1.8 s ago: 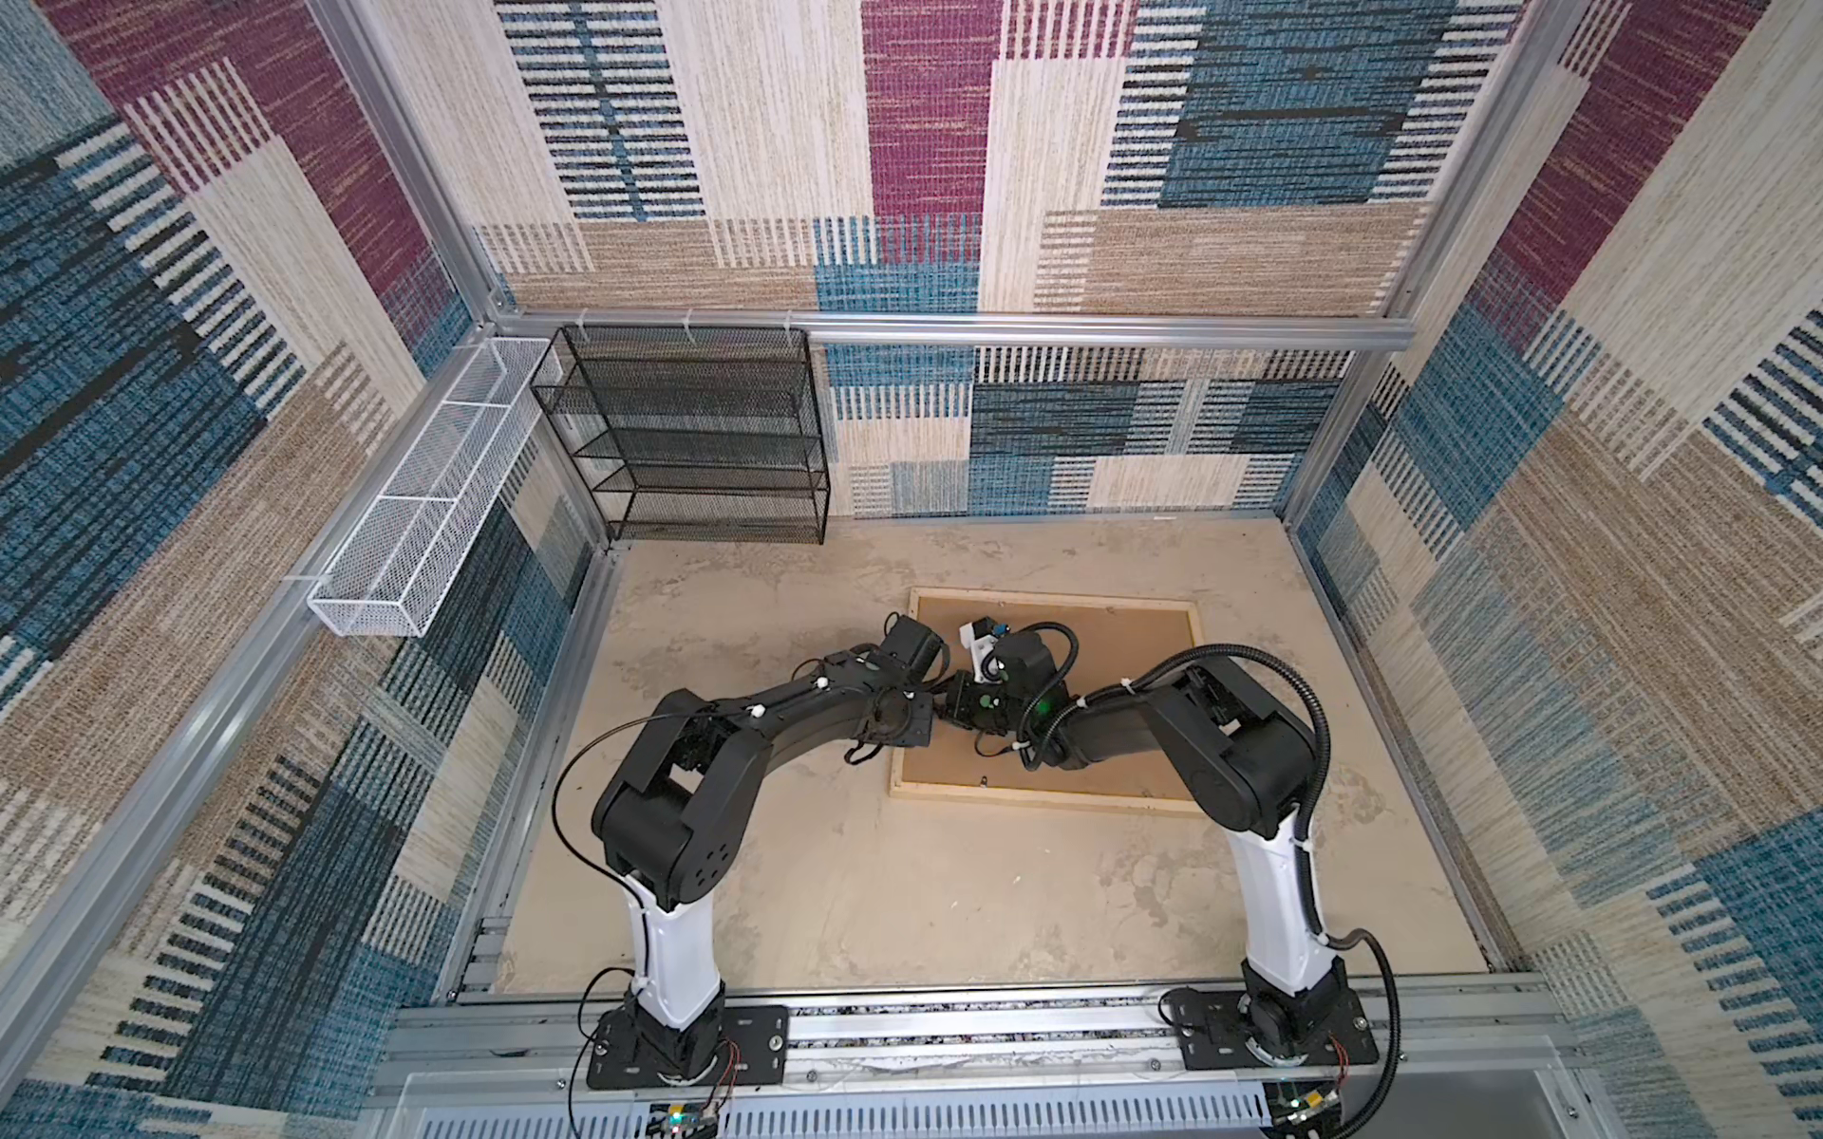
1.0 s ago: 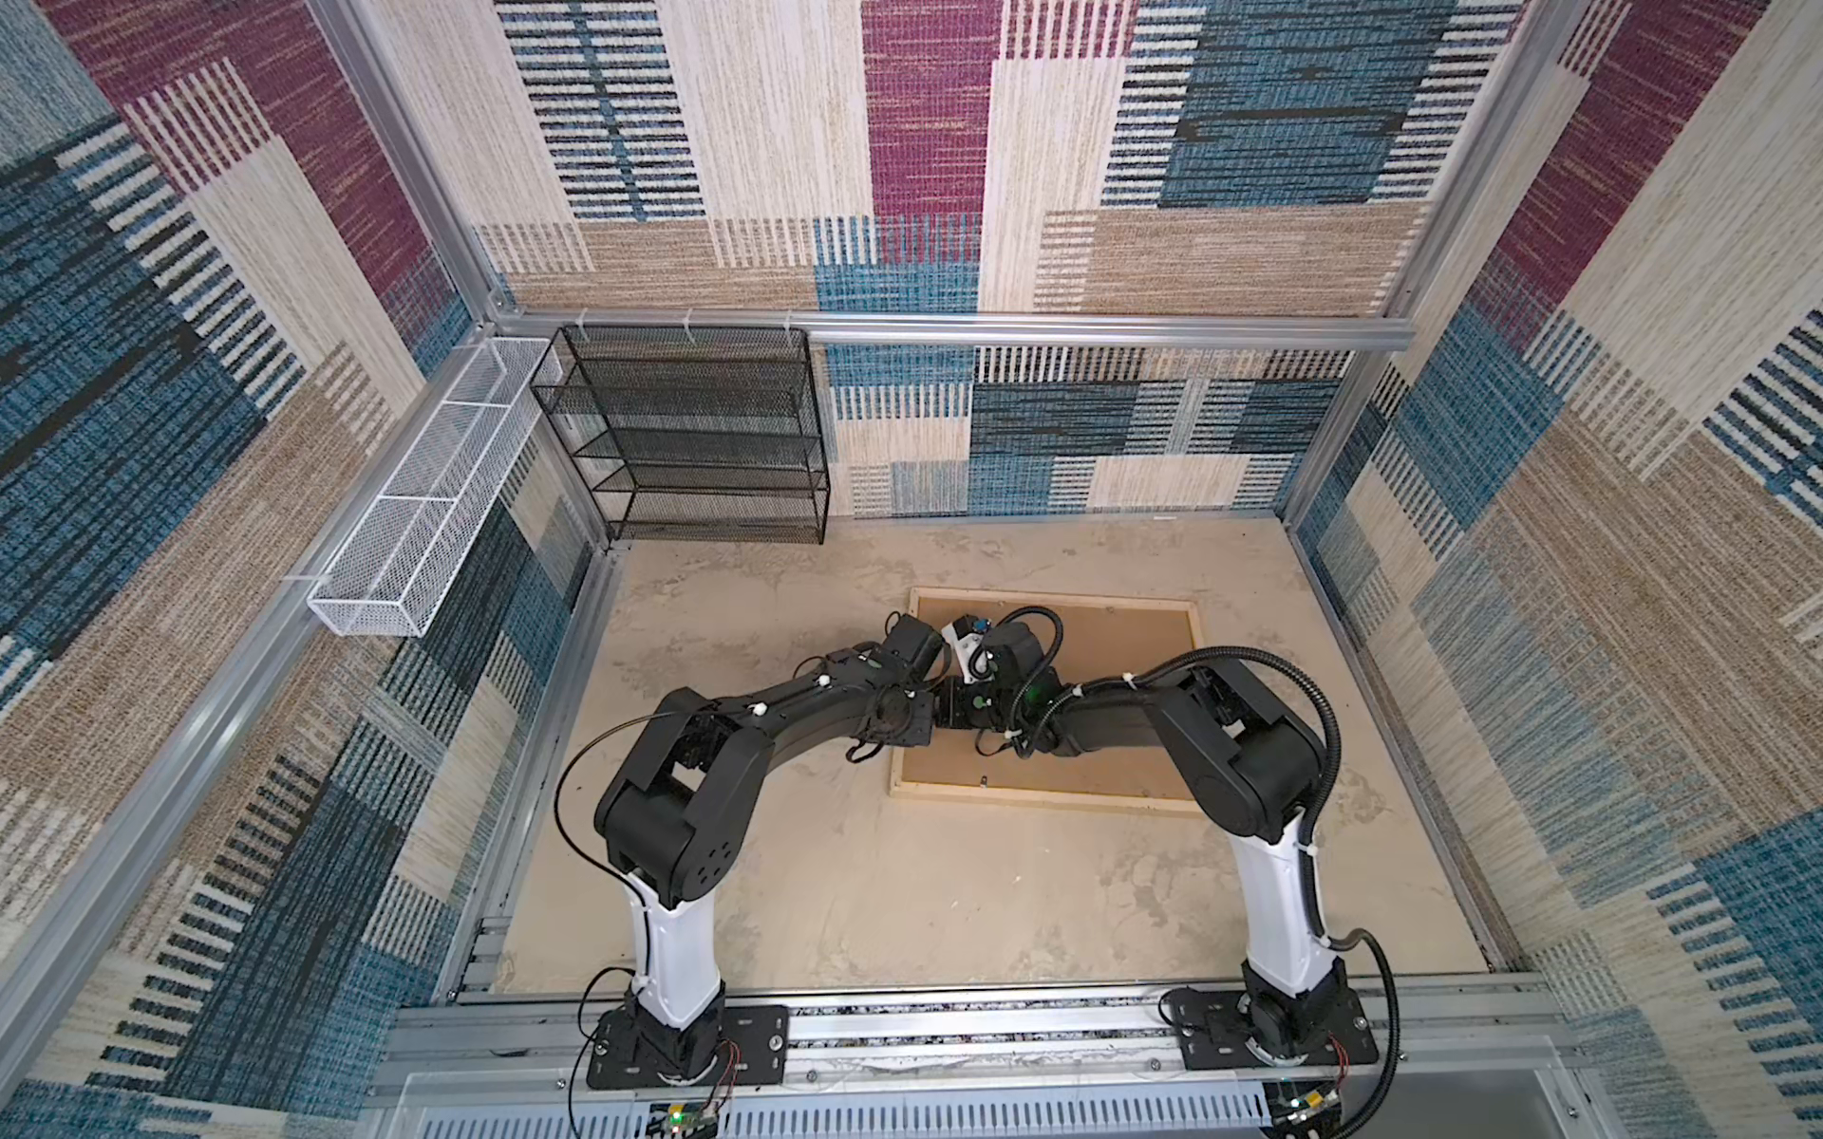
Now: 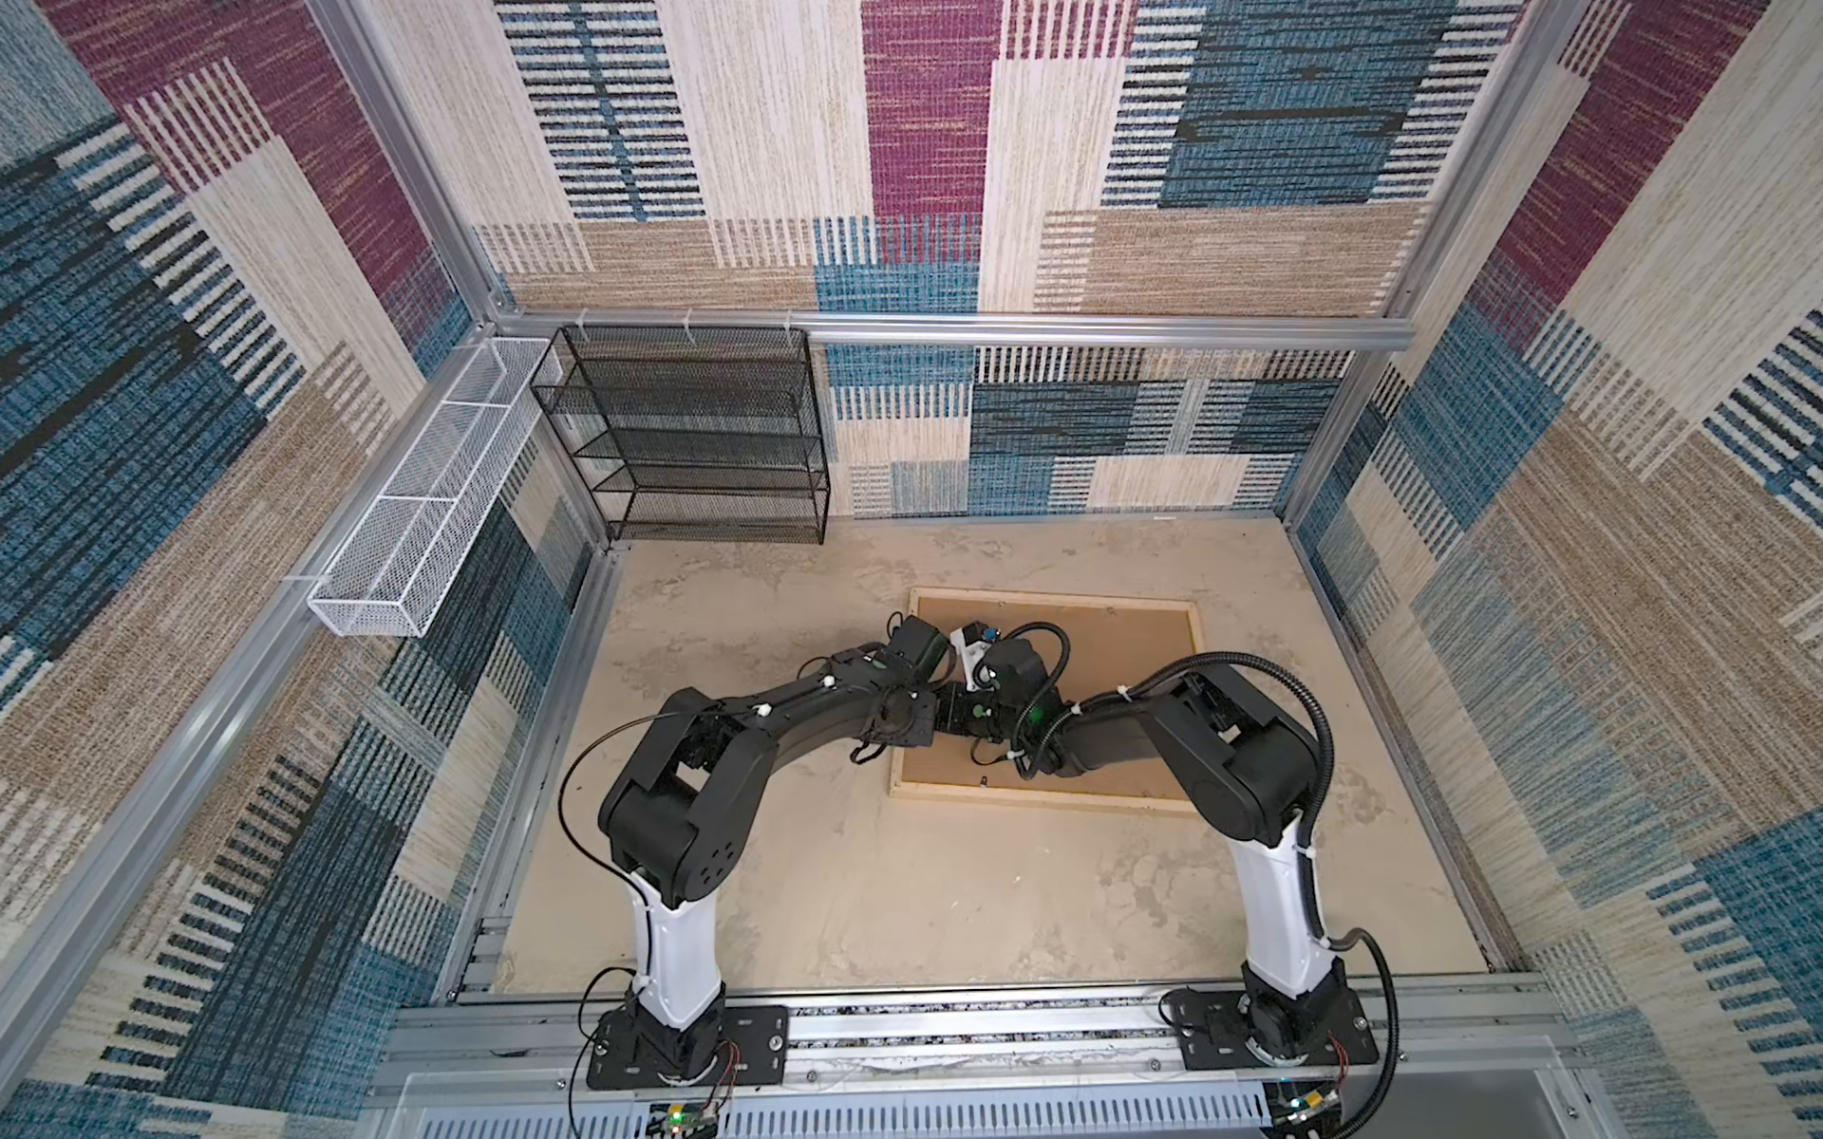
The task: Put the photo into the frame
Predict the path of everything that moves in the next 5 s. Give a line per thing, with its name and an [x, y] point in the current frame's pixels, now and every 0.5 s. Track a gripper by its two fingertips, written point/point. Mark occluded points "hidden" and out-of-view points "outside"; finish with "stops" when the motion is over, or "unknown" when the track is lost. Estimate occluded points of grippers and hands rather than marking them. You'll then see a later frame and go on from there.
robot's left gripper: [899, 740]/[910, 741] [899, 741]/[909, 742] [900, 741]/[910, 741] [900, 741]/[910, 742] [901, 731]/[911, 732] [920, 731]/[930, 731] [921, 730]/[931, 731] [917, 717]/[927, 718] [879, 700]/[902, 703] [897, 787]/[933, 783] [923, 781]/[957, 773]
robot's right gripper: [919, 712]/[919, 712] [921, 718]/[921, 718] [918, 719]/[918, 719] [914, 714]/[915, 714] [915, 704]/[916, 704] [938, 710]/[939, 710] [971, 687]/[992, 691] [1010, 661]/[1037, 665] [1039, 631]/[1070, 635] [1076, 571]/[1111, 577] [1082, 574]/[1115, 579]

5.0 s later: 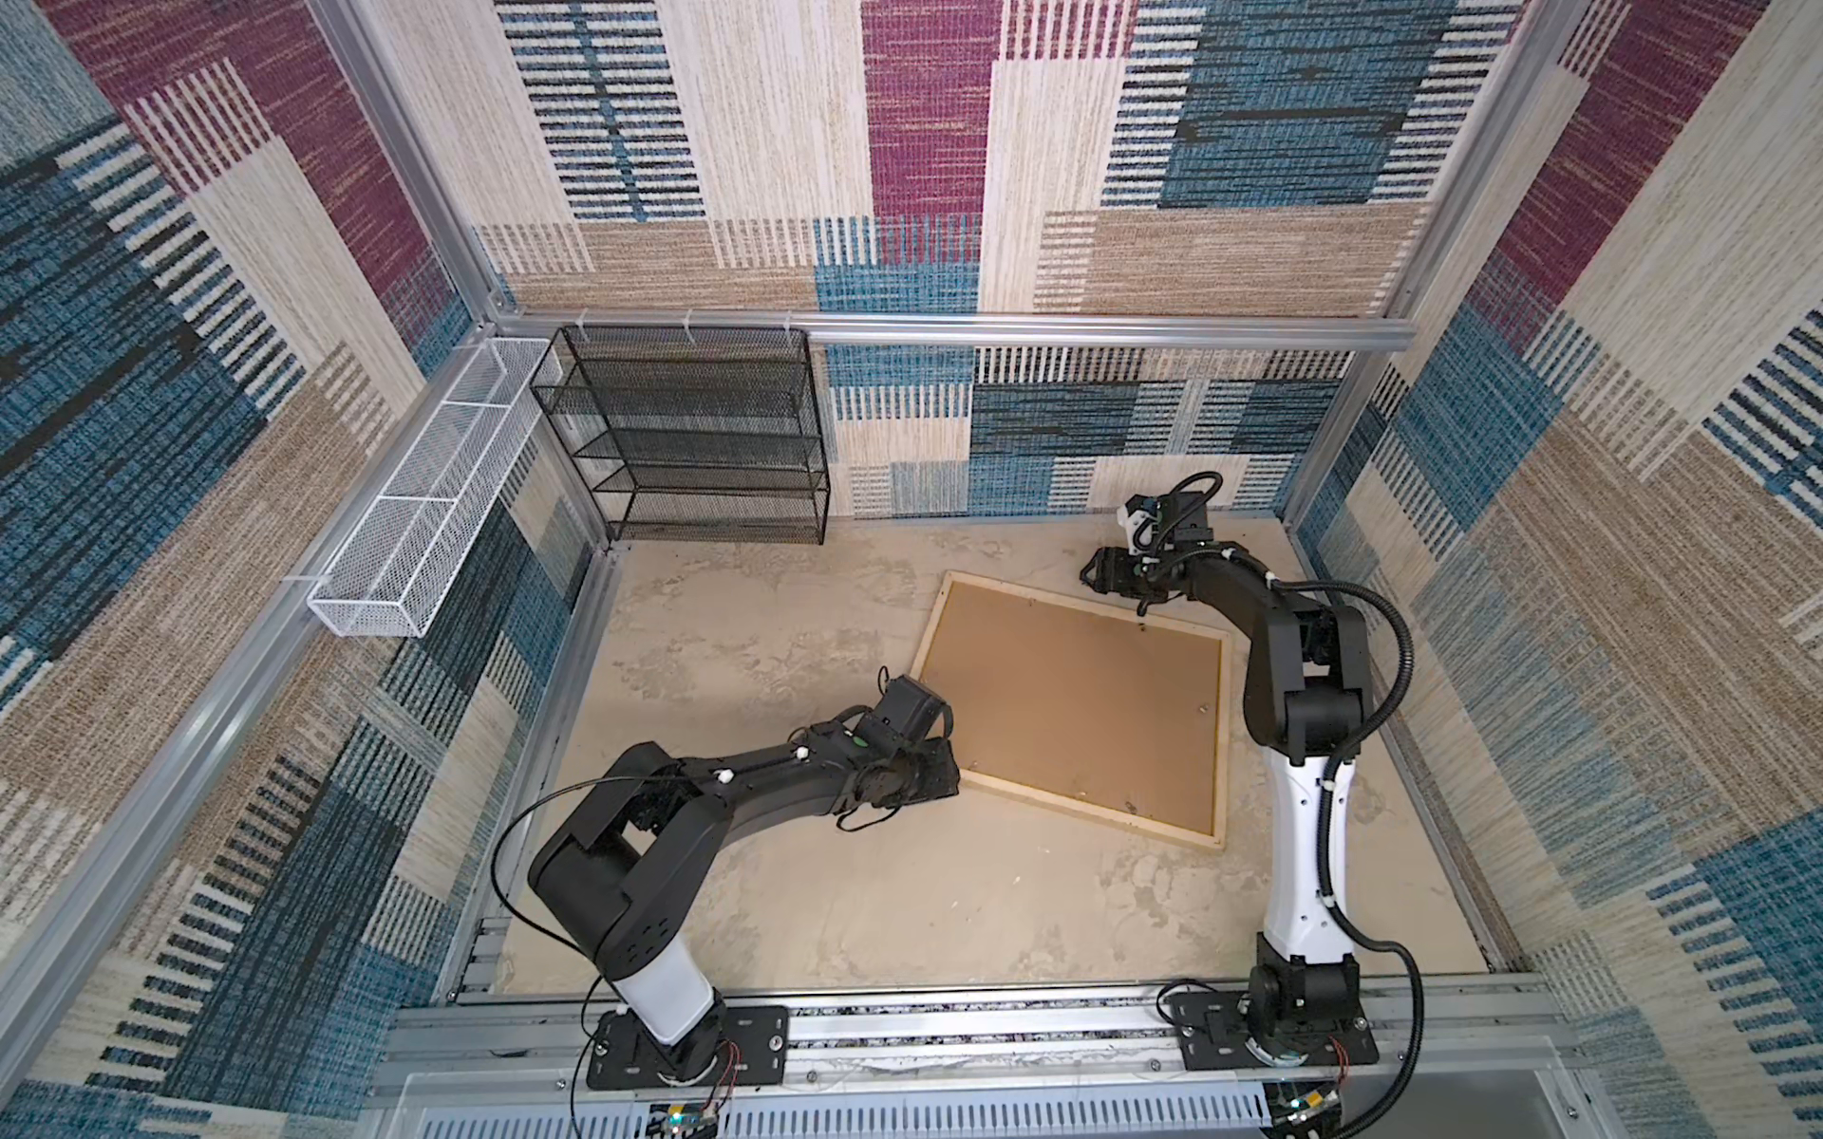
wooden picture frame: [1071, 700] [1062, 698] [1042, 735] [1028, 764] stops
robot's left gripper: [923, 781]/[957, 773] [891, 742]/[923, 733] [883, 686]/[914, 681] [899, 641]/[928, 639] [891, 706]/[912, 706] [897, 722]/[912, 721] [898, 710]/[908, 709] stops
robot's right gripper: [1082, 574]/[1115, 579] [1107, 603]/[1140, 609] [1126, 690]/[1160, 702] [1122, 719]/[1158, 732] [1071, 676]/[1101, 681] [986, 659]/[1000, 659] [926, 676]/[936, 676] [908, 672]/[917, 672] stops

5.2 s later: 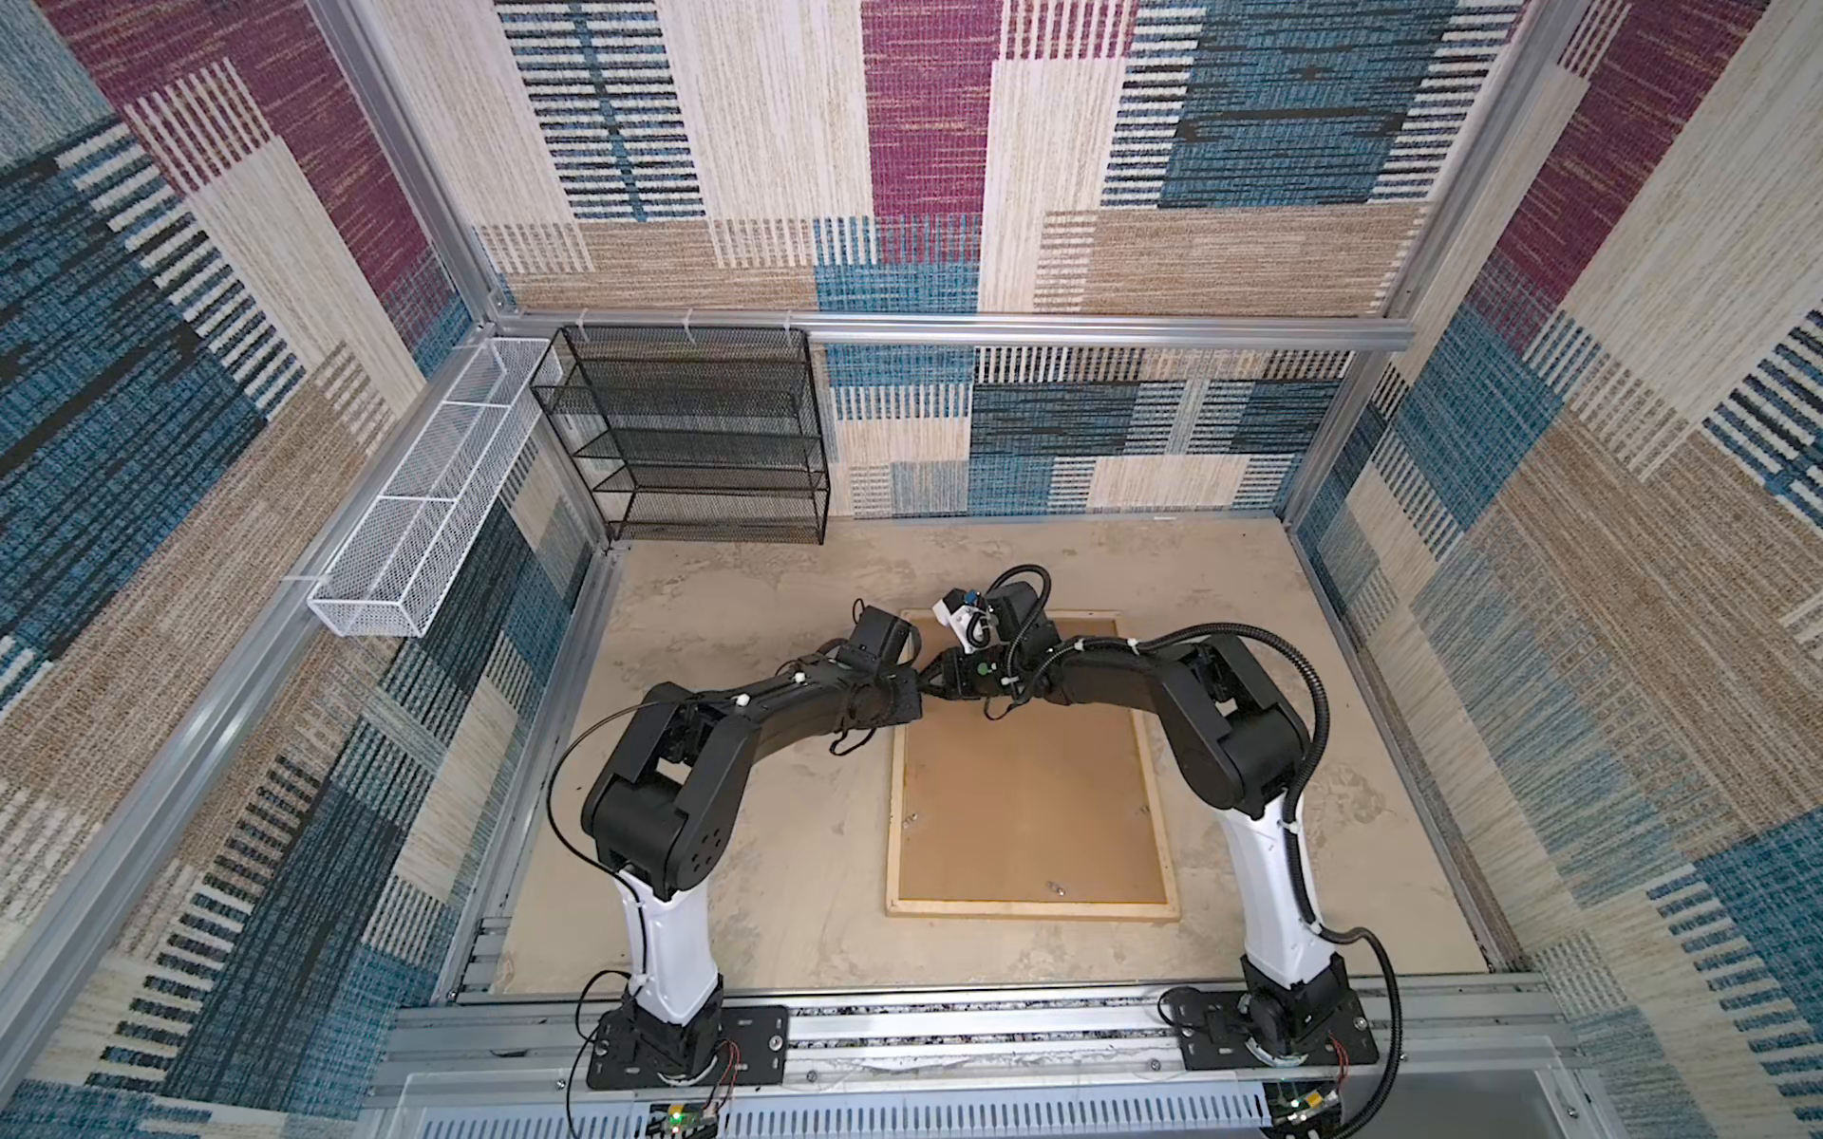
robot's left gripper: [896, 705]/[906, 703] [896, 705]/[906, 703] [896, 705]/[906, 703] [896, 705]/[906, 703] [896, 705]/[906, 704] [897, 706]/[907, 704] [898, 706]/[908, 704] [898, 706]/[908, 705] [892, 703]/[907, 701] [882, 736]/[897, 734] [877, 834]/[882, 833]
robot's right gripper: [912, 684]/[920, 684] [906, 683]/[913, 684] [913, 680]/[920, 681] [918, 680]/[924, 681] [913, 677]/[919, 679] [909, 675]/[914, 677] [910, 675]/[916, 677] [908, 675]/[913, 677] [927, 646]/[936, 649] [951, 694]/[963, 696] [937, 808]/[945, 806]

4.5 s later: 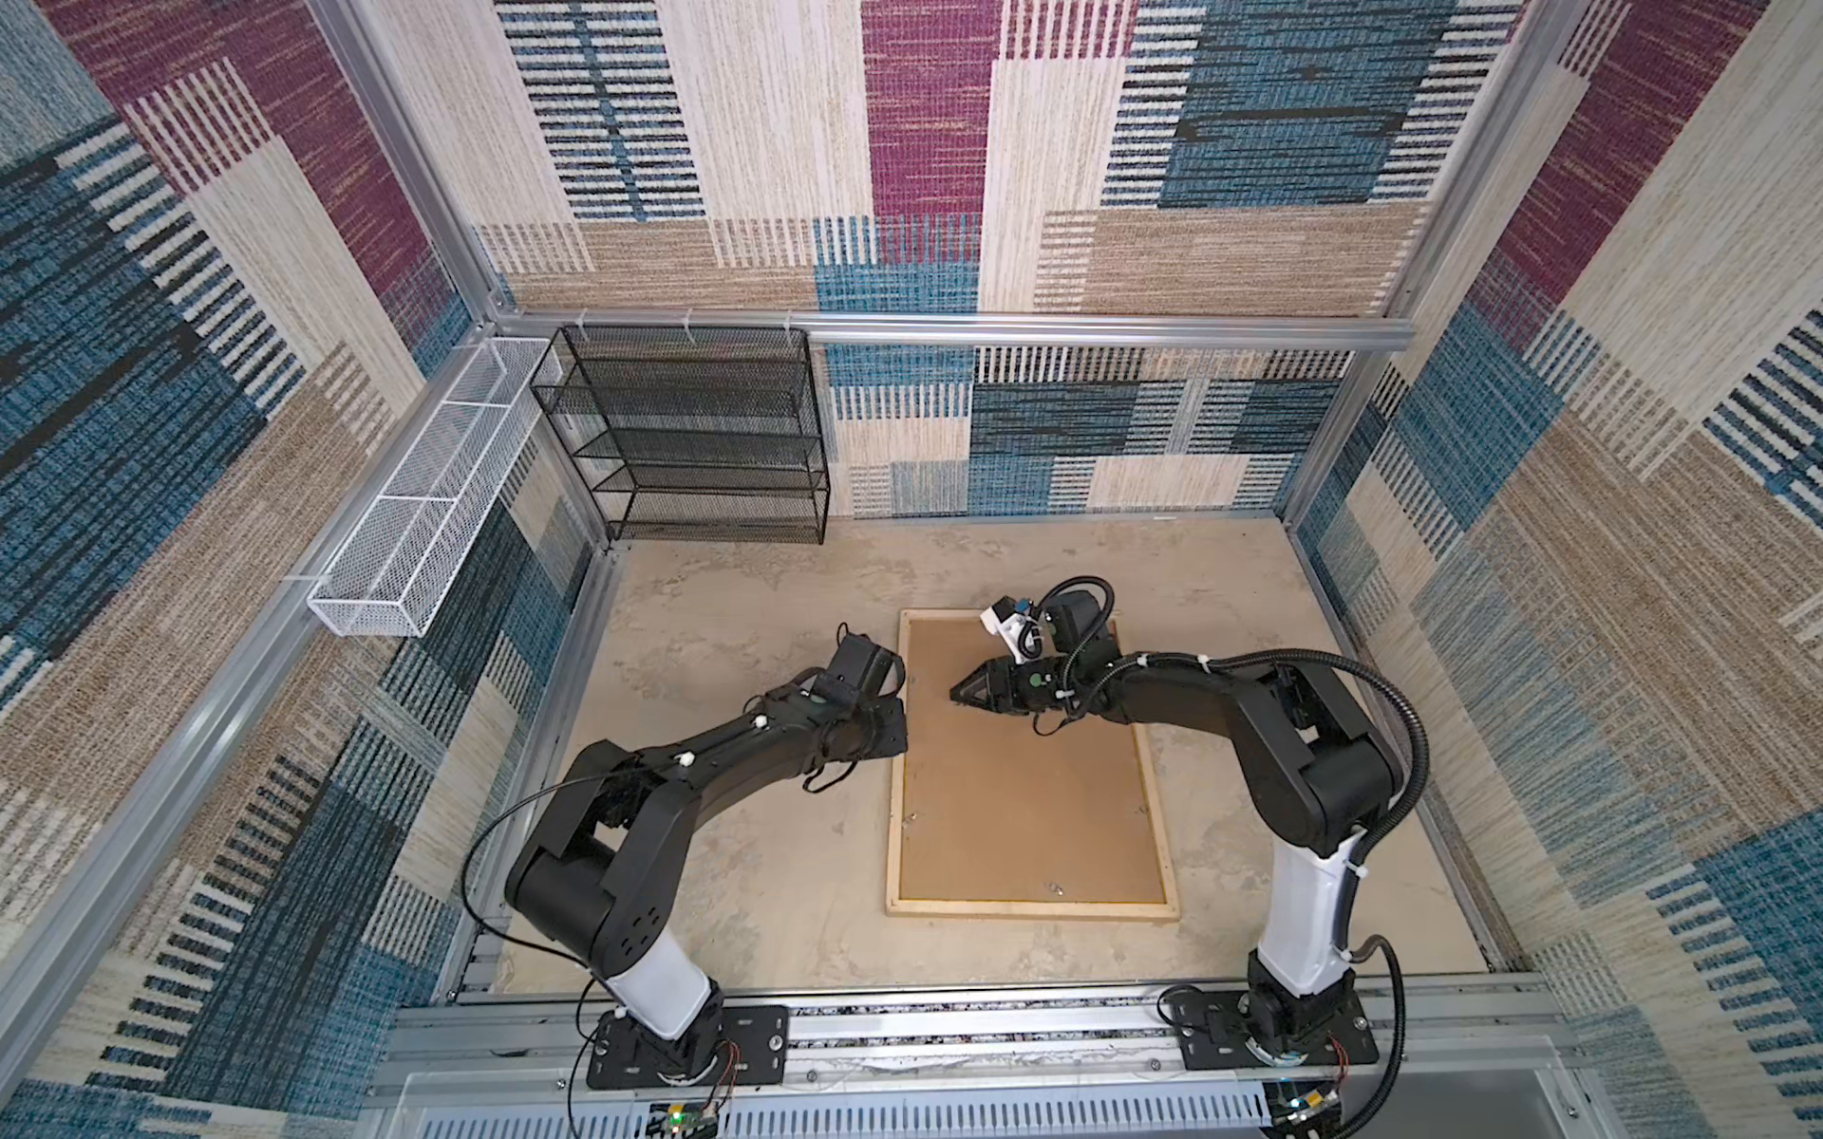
robot's left gripper: [882, 736]/[897, 734] [877, 834]/[882, 833] [883, 853]/[887, 852] [884, 854]/[888, 853] [893, 845]/[902, 844] [896, 843]/[903, 843] [902, 836]/[907, 835] [907, 833]/[911, 832] stops
robot's right gripper: [951, 694]/[963, 696] [937, 808]/[945, 806] [913, 827]/[917, 826] [910, 829]/[912, 828] [911, 828]/[912, 828] [911, 823]/[911, 823] [918, 821]/[918, 821] [924, 829]/[924, 829] [924, 820]/[925, 820] [923, 812]/[924, 812] [928, 802]/[928, 802]

